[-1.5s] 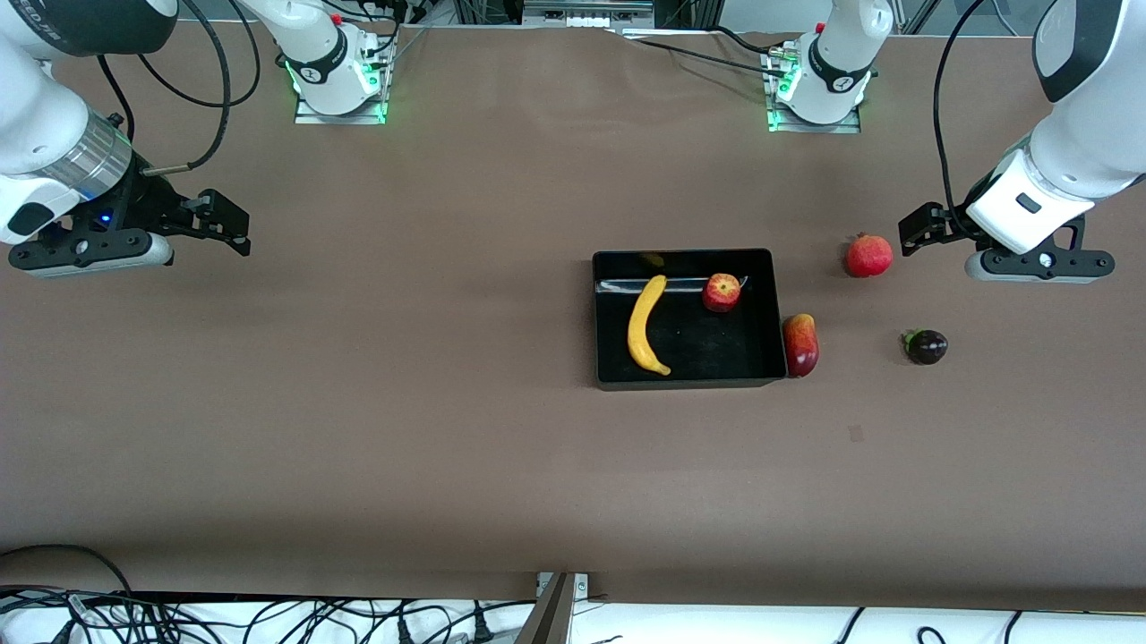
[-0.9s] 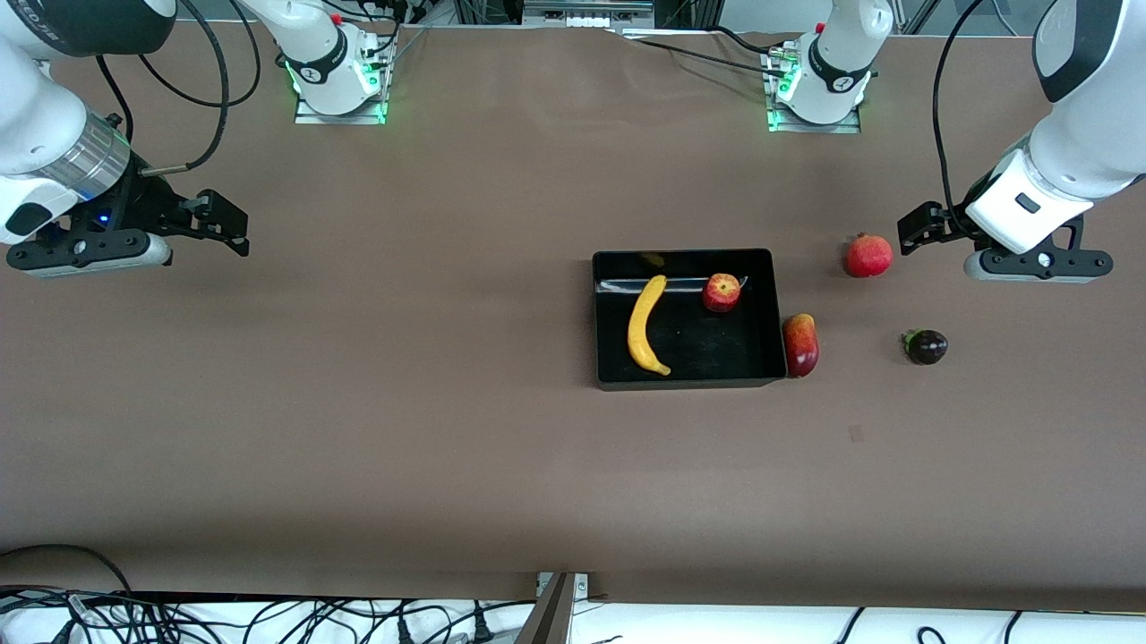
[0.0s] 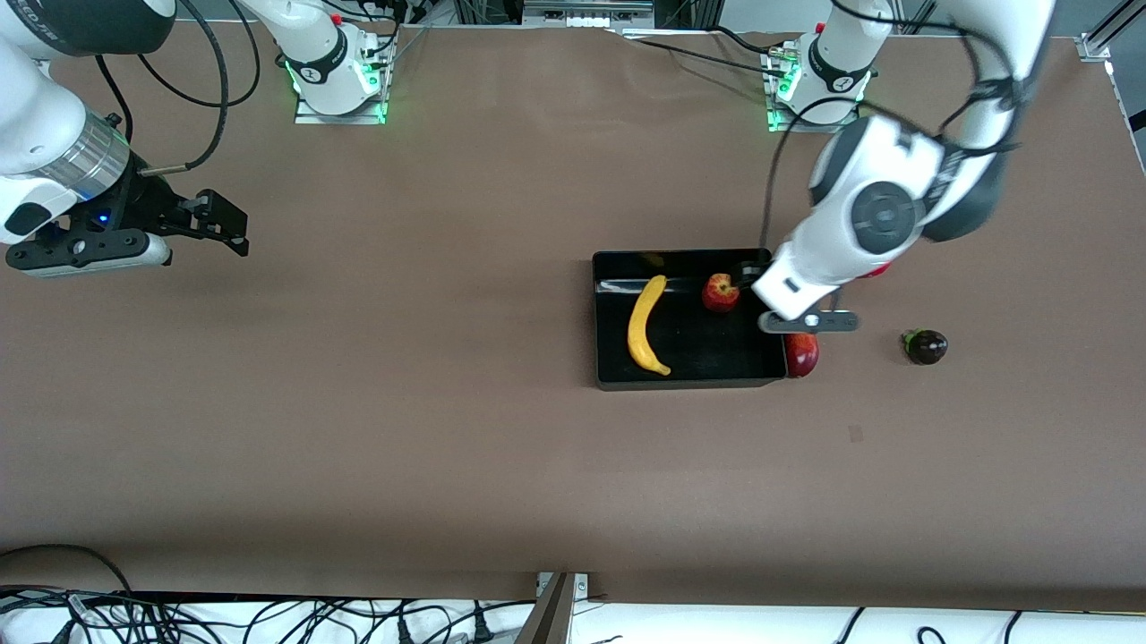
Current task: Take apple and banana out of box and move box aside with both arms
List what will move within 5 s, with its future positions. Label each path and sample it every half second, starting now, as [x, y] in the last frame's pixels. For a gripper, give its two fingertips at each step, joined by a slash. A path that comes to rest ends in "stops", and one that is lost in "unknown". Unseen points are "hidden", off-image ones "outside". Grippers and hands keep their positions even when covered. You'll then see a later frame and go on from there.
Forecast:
red-yellow apple: [722, 292] hidden hidden hidden hidden hidden hidden hidden hidden hidden [817, 276]
robot's left gripper: [739, 285]/[792, 284] [699, 292]/[746, 291] [695, 296]/[741, 296] [704, 299]/[737, 299] [765, 281]/[805, 284] [828, 280]/[864, 289] [797, 272]/[833, 283] [806, 282]/[856, 296] [682, 280]/[734, 283] [632, 310]/[679, 309] [617, 303]/[662, 303]

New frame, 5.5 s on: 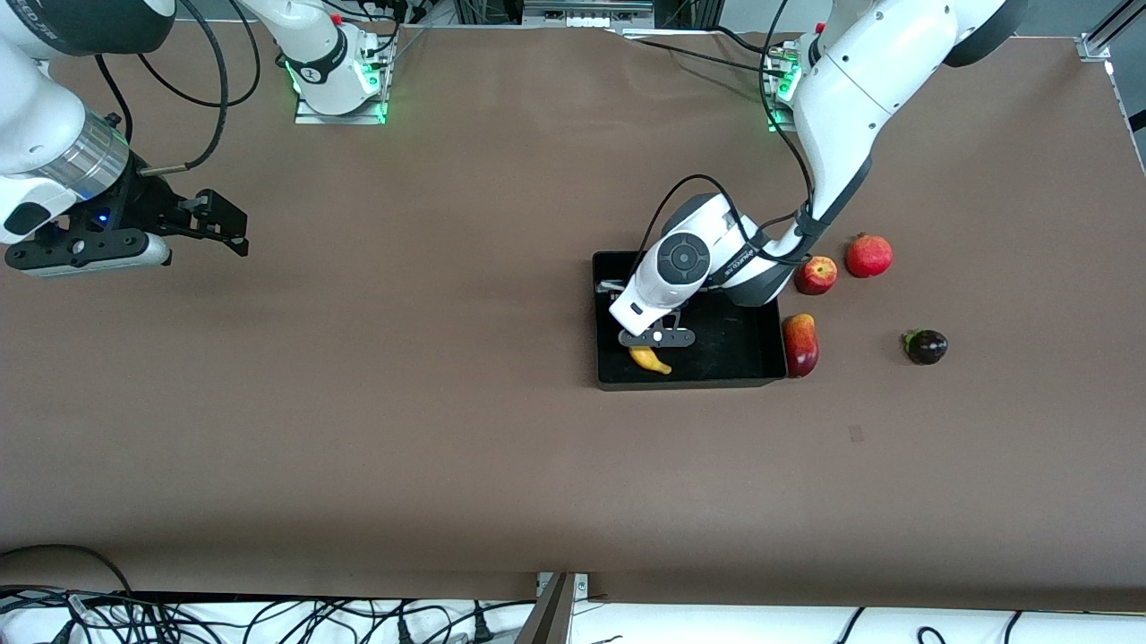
yellow banana: [645, 326] [697, 328] [749, 330] [820, 346] [865, 362] stops
robot's left gripper: [622, 307]/[655, 307] [631, 309]/[649, 309] [696, 309]/[717, 309] [809, 324]/[830, 329] [857, 336]/[875, 345] [850, 336]/[877, 350] [861, 321]/[913, 345] [896, 298]/[961, 320] [931, 276]/[1001, 280] [933, 254]/[1002, 254] [927, 248]/[996, 249]
robot's right gripper: [170, 258]/[241, 250] [170, 258]/[241, 250] [170, 258]/[241, 250] [170, 258]/[241, 250] [170, 258]/[240, 250] [170, 258]/[241, 250] [170, 258]/[241, 250] [160, 263]/[231, 256] [203, 258]/[269, 247] [387, 257]/[446, 251] [508, 268]/[562, 268]

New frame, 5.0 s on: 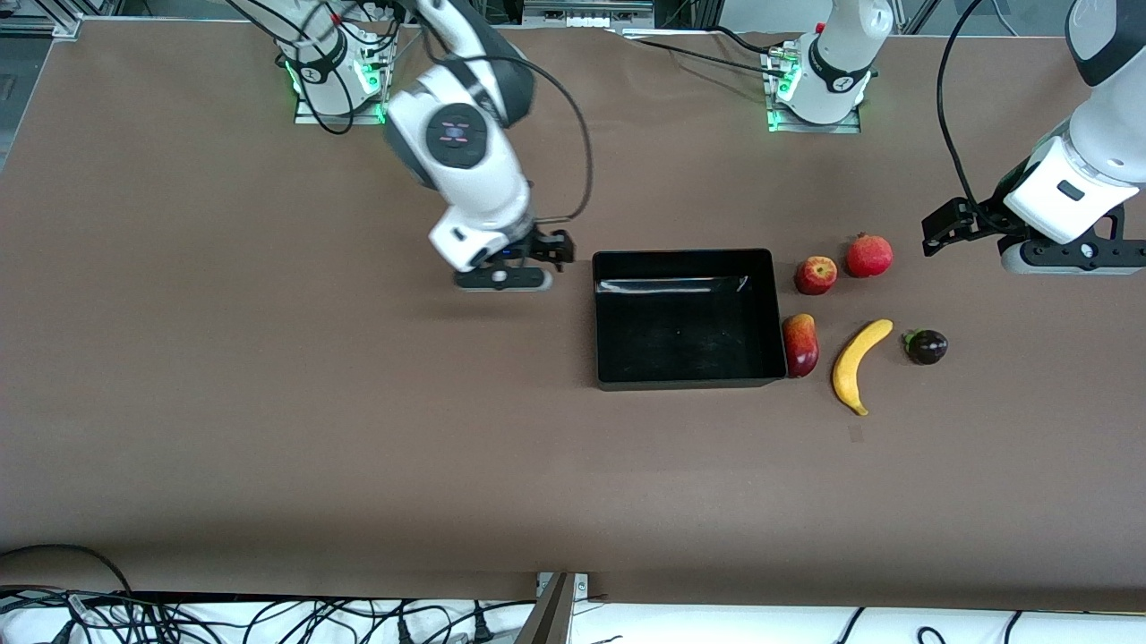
black box: [688, 318] [688, 318] [685, 318] [674, 329] [616, 350] [511, 358] [407, 365] [369, 363] [350, 359] [333, 356] [333, 356]
robot's right gripper: [502, 268]/[556, 268] [556, 279]/[604, 282] [573, 292]/[605, 294] [586, 301]/[589, 301] [536, 317]/[538, 318] [393, 337]/[396, 337] [302, 345]/[304, 345] [264, 335]/[265, 335] [251, 330]/[253, 330] [247, 332]/[254, 332] [210, 339]/[254, 336]

